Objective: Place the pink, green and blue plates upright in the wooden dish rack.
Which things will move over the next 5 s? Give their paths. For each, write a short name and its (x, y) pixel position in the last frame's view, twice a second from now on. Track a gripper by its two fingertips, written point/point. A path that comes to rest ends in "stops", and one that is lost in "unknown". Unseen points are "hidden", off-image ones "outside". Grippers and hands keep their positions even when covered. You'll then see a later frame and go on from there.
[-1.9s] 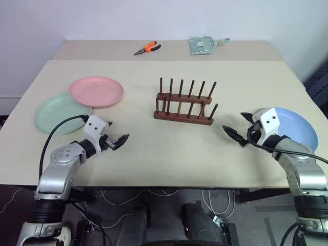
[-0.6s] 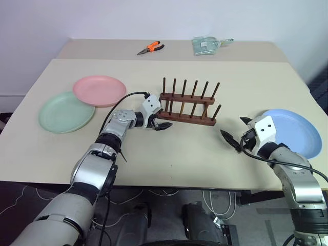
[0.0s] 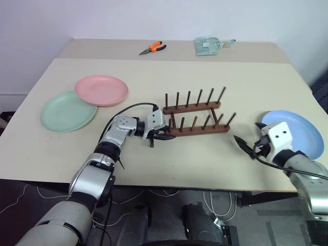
wooden dish rack: (197, 114) (198, 123) (202, 124) (199, 112) (197, 107) (200, 106) stops
pink plate: (101, 91) (98, 92) (104, 92) (103, 93) (98, 94) (102, 92) (104, 90) (107, 65) (206, 55) (222, 48) (238, 48)
left gripper: (175, 137)/(171, 128) (161, 146)/(160, 137) (177, 147)/(175, 140) (179, 131)/(177, 126) (166, 128)/(158, 115) (80, 82)/(80, 92) (90, 101)/(89, 105) (91, 83)/(90, 87) (169, 55)/(166, 58) (137, 50)/(127, 49) (152, 105)/(145, 98)
right gripper: (234, 135)/(255, 123) (241, 150)/(252, 142) (225, 147)/(231, 143) (217, 132)/(222, 129) (202, 147)/(217, 129) (198, 142)/(211, 126) (197, 138)/(212, 121) (203, 129)/(221, 111) (187, 84)/(190, 86) (204, 75)/(212, 74) (231, 58)/(241, 56)

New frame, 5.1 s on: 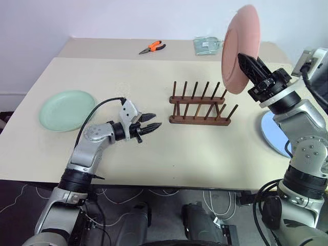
pink plate: (241, 50) (239, 74) (234, 89) (232, 90) (237, 91) (236, 90) stops
green plate: (67, 111) (67, 111) (67, 111) (64, 112) (70, 109) (109, 71) (154, 54) (184, 53) (212, 45) (210, 73) (209, 88)
left gripper: (161, 124)/(156, 115) (165, 129)/(159, 120) (164, 133)/(152, 116) (50, 100)/(36, 110) (58, 121)/(57, 126) (83, 77)/(85, 82) (90, 47)/(84, 50) (77, 35)/(63, 36) (142, 113)/(133, 104) (155, 118)/(146, 109) (157, 121)/(149, 112)
right gripper: (238, 53)/(248, 52) (241, 72)/(250, 72) (238, 74)/(254, 71) (197, 84)/(218, 49) (165, 110)/(179, 80) (163, 118)/(173, 89) (169, 105)/(176, 85) (180, 87)/(186, 79) (204, 52)/(214, 51) (206, 66)/(217, 66) (217, 81)/(236, 78)

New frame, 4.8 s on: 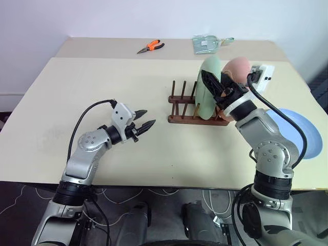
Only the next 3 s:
blue plate: (291, 134) (292, 134) (294, 134) (290, 81) (221, 14) (203, 47) (185, 80)
left gripper: (156, 120)/(147, 111) (159, 123)/(152, 113) (163, 125)/(156, 115) (157, 121)/(149, 112) (141, 115)/(131, 107) (141, 117)/(132, 109) (142, 119)/(133, 111)
right gripper: (202, 70)/(218, 70) (239, 97)/(262, 91) (266, 120)/(285, 113) (273, 78)/(280, 77) (226, 3)/(237, 4) (204, 21)/(220, 24) (182, 38)/(202, 43)

